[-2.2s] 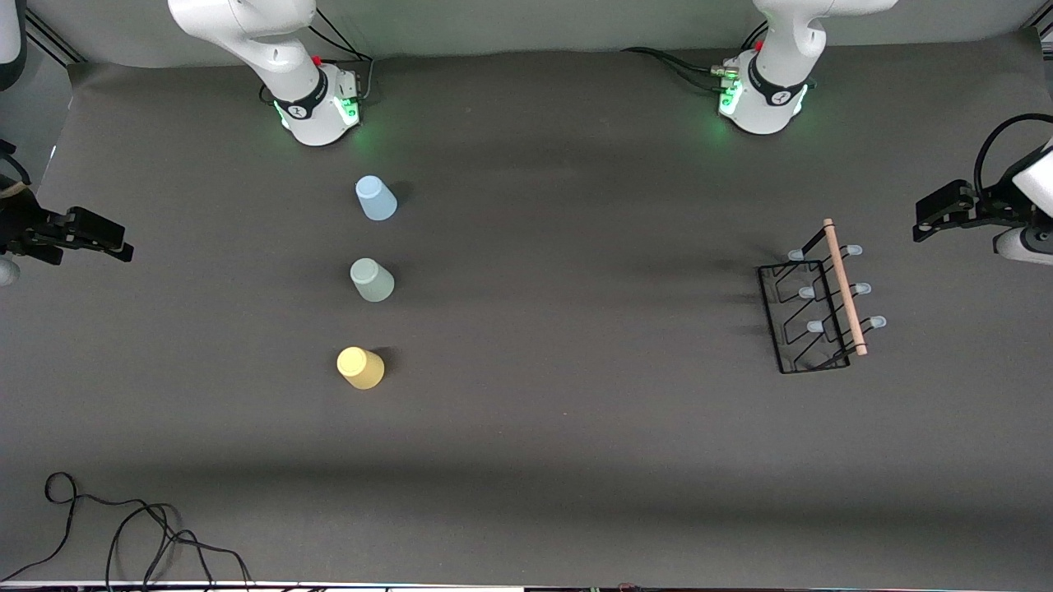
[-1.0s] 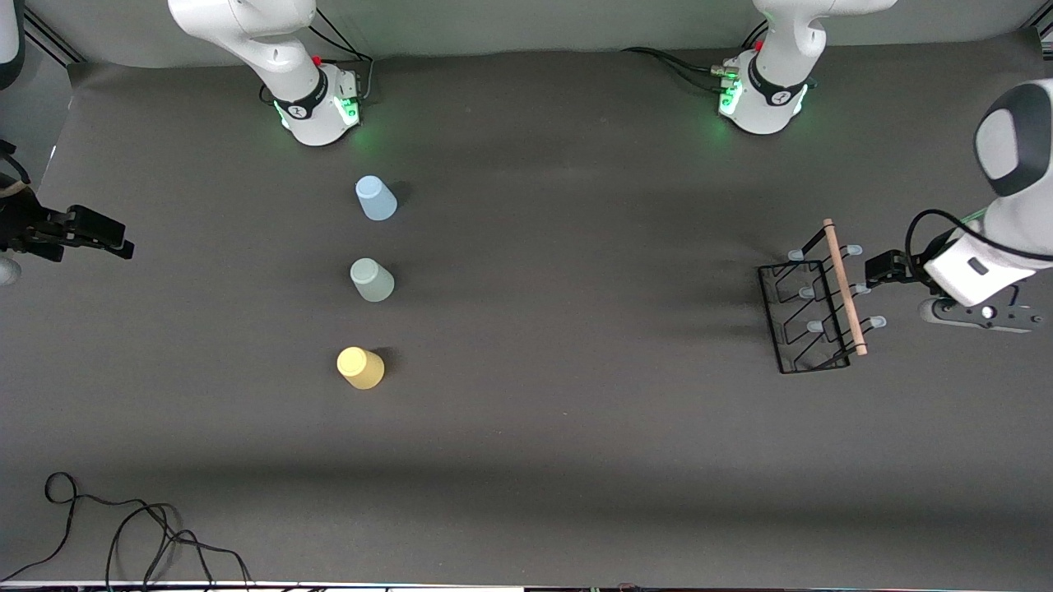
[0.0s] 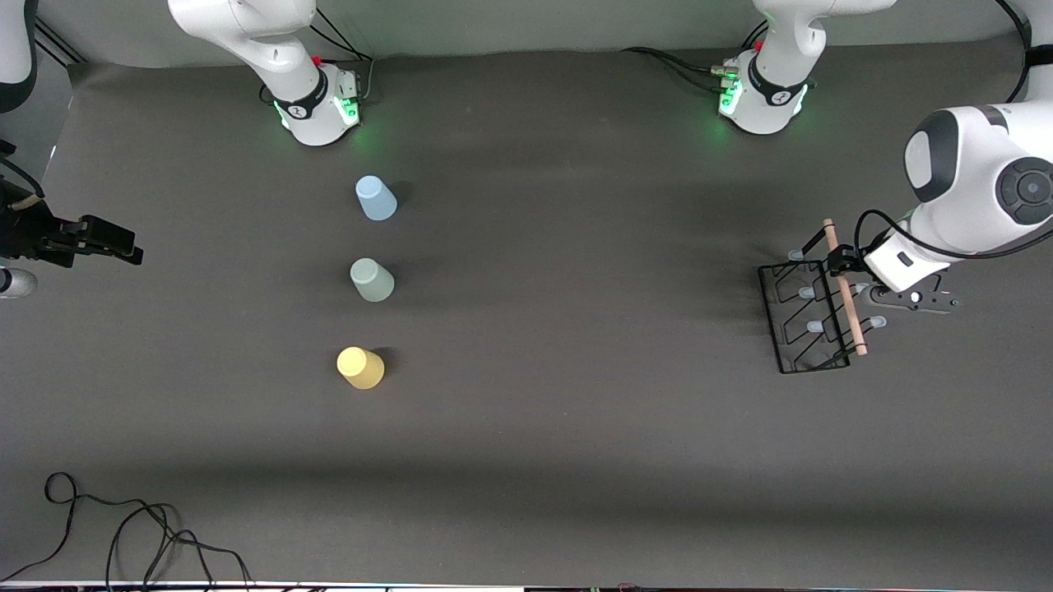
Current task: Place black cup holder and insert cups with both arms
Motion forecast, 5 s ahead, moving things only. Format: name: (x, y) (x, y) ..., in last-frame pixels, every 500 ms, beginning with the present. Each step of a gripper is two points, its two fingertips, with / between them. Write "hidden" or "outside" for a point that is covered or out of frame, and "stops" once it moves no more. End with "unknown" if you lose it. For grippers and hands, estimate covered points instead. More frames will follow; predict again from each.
black wire cup holder with wooden handle: (818, 304) (818, 304) (792, 310) (757, 317) (722, 324) (573, 305) (507, 292) (489, 286) stops
robot's left gripper: (834, 271)/(874, 275) (828, 264)/(858, 268) (838, 262)/(846, 262) (840, 269)/(850, 270) (721, 270)/(731, 271) (560, 248)/(568, 249) (491, 243)/(499, 244) (477, 240)/(485, 240) (461, 244)/(488, 246) (455, 257)/(507, 260) (585, 282)/(645, 278)
robot's right gripper: (75, 261)/(138, 259) (75, 261)/(139, 258) (76, 261)/(139, 258) (75, 261)/(139, 258) (76, 260)/(139, 258) (77, 257)/(140, 255) (77, 257)/(140, 255) (78, 255)/(141, 253) (165, 245)/(225, 247) (236, 255)/(288, 260) (309, 266)/(354, 271)

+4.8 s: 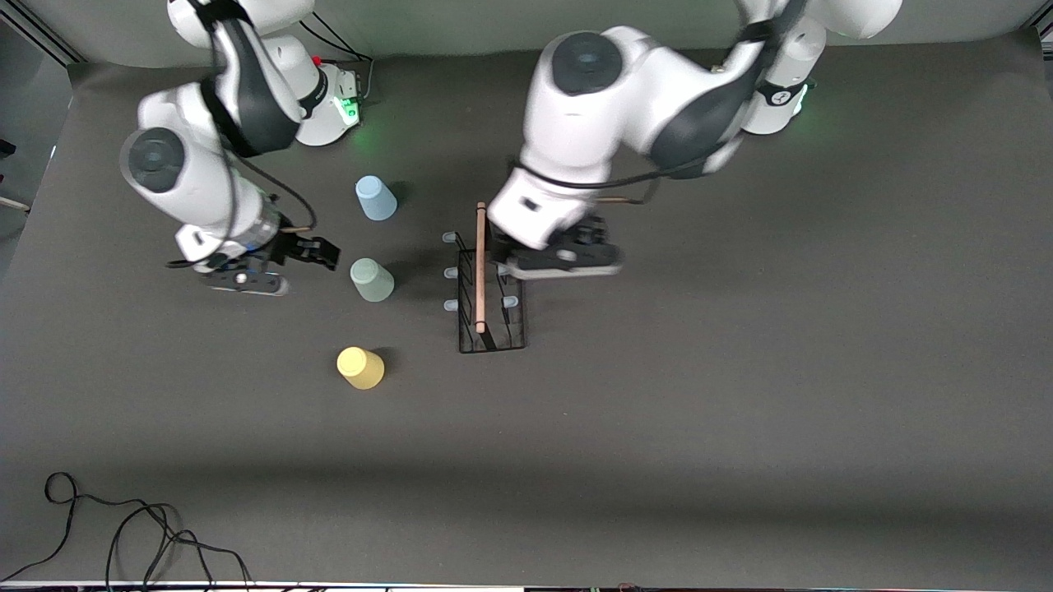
pale green cup: (372, 280) (372, 280) (372, 280) (372, 280) (371, 274) (359, 253) (387, 232) (422, 230) (442, 240) (453, 247) (452, 248)
robot's left gripper: (510, 272)/(568, 269) (731, 280)/(795, 280) (859, 262)/(923, 265) (873, 234)/(938, 236) (877, 251)/(943, 252) (912, 261)/(981, 261) (905, 265)/(973, 266) (910, 264)/(979, 266) (914, 261)/(983, 262) (915, 260)/(984, 261) (930, 258)/(1002, 258)
robot's right gripper: (283, 260)/(330, 265) (326, 278)/(367, 283) (343, 279)/(381, 285) (352, 276)/(390, 281) (358, 276)/(387, 280) (334, 251)/(365, 254) (374, 223)/(406, 229) (416, 226)/(446, 237) (437, 234)/(466, 245) (429, 231)/(470, 246) (363, 266)/(409, 277)

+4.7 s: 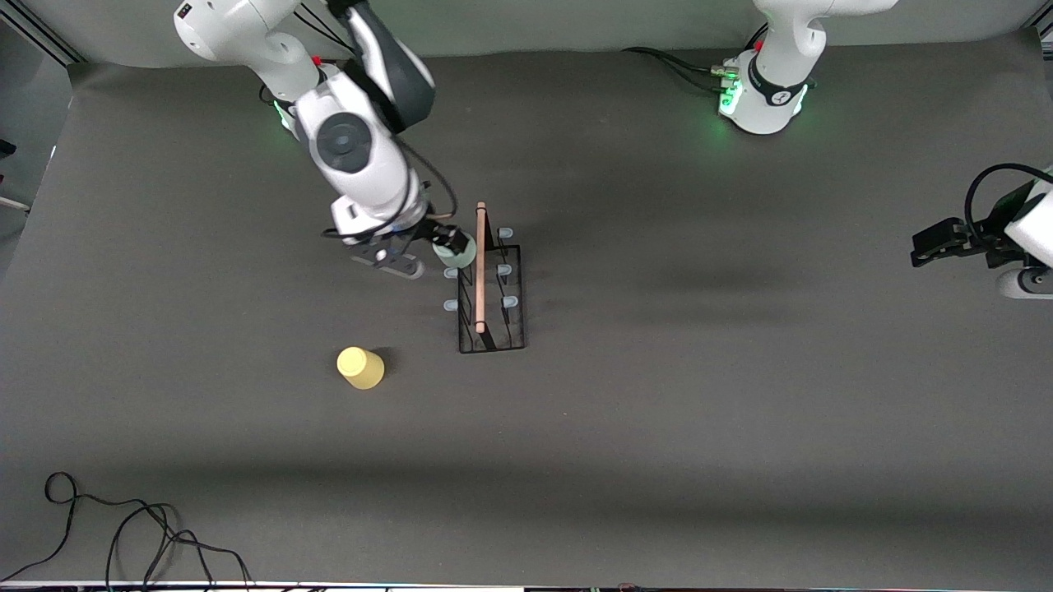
yellow cup: (360, 367) (360, 367) (360, 367) (361, 367) (363, 367) (367, 362) (372, 350) (372, 340) (406, 314) (442, 297) (447, 304)
robot's left gripper: (918, 261)/(988, 261) (930, 254)/(1002, 254) (926, 254)/(997, 254) (927, 255)/(997, 255) (934, 253)/(1006, 252) (932, 247)/(1003, 247) stops
robot's right gripper: (411, 237)/(454, 251) (325, 292)/(371, 300) (304, 341)/(346, 348) (321, 366)/(361, 375) (340, 369)/(378, 380) (349, 367)/(378, 374) (355, 354)/(383, 359) (353, 345)/(382, 350) (399, 309)/(430, 319) (422, 299)/(452, 311) (427, 305)/(456, 317)

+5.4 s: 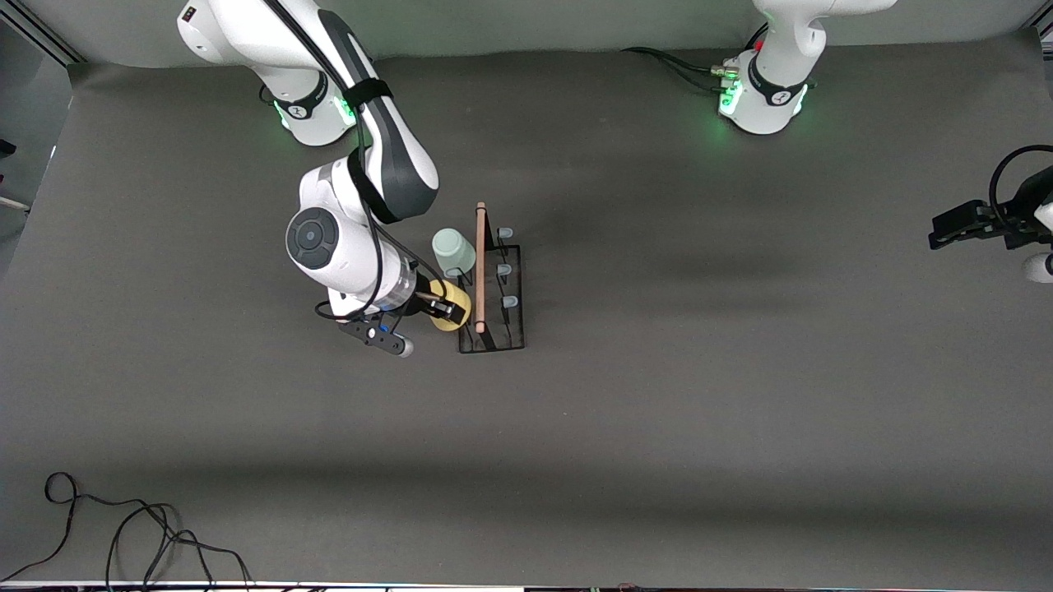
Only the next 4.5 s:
robot's left gripper: (935, 242)/(1005, 242) (935, 242)/(1005, 242) (934, 242)/(1005, 243) (922, 242)/(992, 244) (919, 242)/(989, 244) stops
robot's right gripper: (428, 306)/(457, 318) (427, 308)/(457, 320) (425, 307)/(458, 321) (352, 304)/(390, 318) (235, 265)/(286, 275) (146, 246)/(206, 252) (138, 241)/(200, 245) (124, 246)/(188, 248) (102, 232)/(168, 233) (105, 234)/(169, 234)

